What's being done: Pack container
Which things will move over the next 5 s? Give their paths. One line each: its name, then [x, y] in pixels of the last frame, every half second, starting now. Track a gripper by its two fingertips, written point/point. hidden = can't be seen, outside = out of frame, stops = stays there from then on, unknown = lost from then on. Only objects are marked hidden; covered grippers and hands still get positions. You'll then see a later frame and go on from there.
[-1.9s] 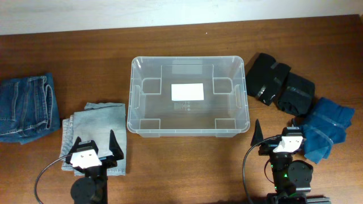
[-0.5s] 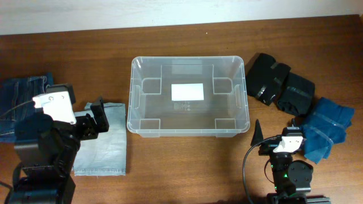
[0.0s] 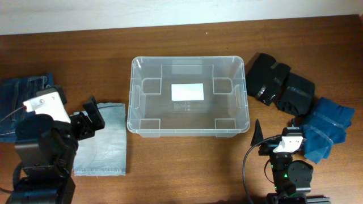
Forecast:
robot's left gripper: [56, 108]/[92, 97] [55, 114]/[88, 99] [51, 115]/[79, 96] [38, 118]/[64, 97] [36, 115]/[62, 93] [31, 120]/[51, 95] [32, 124]/[48, 97] [37, 129]/[53, 102] [39, 132]/[55, 105] [33, 136]/[50, 109] [23, 125]/[38, 106]

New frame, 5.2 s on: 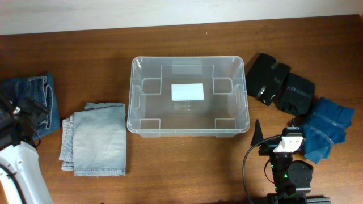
light blue folded jeans: [94, 139] [94, 139] [94, 139] [94, 139] [94, 139] [94, 139] [91, 133] [87, 126] [77, 114] [90, 89] [146, 50]
robot's left gripper: [23, 125]/[38, 106] [42, 126]/[62, 112] [52, 129]/[72, 113] [53, 132]/[76, 120] [62, 136]/[83, 129] [68, 144]/[86, 138] [76, 142]/[81, 140] [71, 134]/[76, 132] [57, 119]/[62, 116] [55, 72]/[60, 69] [129, 39]/[134, 37]

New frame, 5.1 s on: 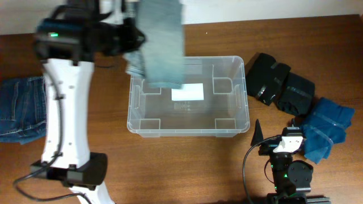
light blue folded jeans: [158, 42] [197, 62] [211, 77] [214, 86] [214, 91] [208, 96] [200, 99] stops
robot's left gripper: [147, 41]/[152, 39] [191, 56]/[196, 54] [201, 73]/[206, 71] [204, 78]/[210, 76] [203, 87]/[208, 85] [197, 91]/[209, 88] [176, 87]/[193, 87] [112, 58]/[129, 56] [50, 74]/[72, 67] [40, 104]/[66, 94] [40, 107]/[65, 98]

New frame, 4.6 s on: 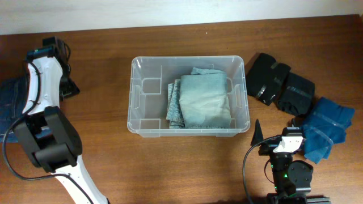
dark blue folded jeans: [28, 108] [28, 108] [28, 108] [28, 108] [29, 104] [32, 96] [56, 84] [95, 68] [134, 53] [166, 69] [177, 80]
robot's left gripper: [41, 107]/[66, 97] [39, 107]/[64, 98] [31, 109]/[57, 99] [35, 110]/[61, 103] [42, 109]/[47, 108] [43, 107]/[46, 107] [41, 61]/[47, 59] [87, 37]/[93, 37] [128, 47]/[133, 46] [159, 65]/[167, 65] [171, 76]/[178, 76]

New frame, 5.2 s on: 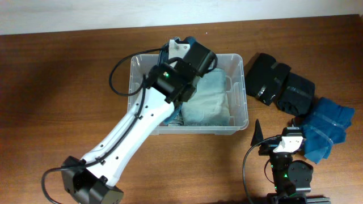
dark blue folded jeans: [176, 81] [173, 78] [194, 70] [199, 69] [197, 80] [199, 84] [203, 90] stops
robot's left gripper: [170, 75]/[177, 75] [171, 77]/[178, 78] [192, 65]/[200, 65] [196, 65]/[204, 65] [196, 78]/[202, 77] [206, 81]/[215, 80] [223, 63]/[240, 61] [211, 51]/[211, 51] [203, 69]/[203, 69] [194, 51]/[201, 51] [68, 34]/[102, 21]

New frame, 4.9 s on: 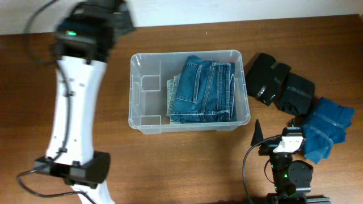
robot's left gripper: [84, 27]/[119, 16] [53, 45]/[85, 30] stops
robot's right gripper: [258, 121]/[288, 121] [258, 121]/[288, 121] [263, 118]/[292, 121] [292, 111]/[326, 122] [332, 97]/outside [343, 106]/outside [332, 110]/[354, 125] [316, 117]/[338, 133] [311, 121]/[329, 135] [318, 113]/[341, 132] [331, 122]/[348, 144]

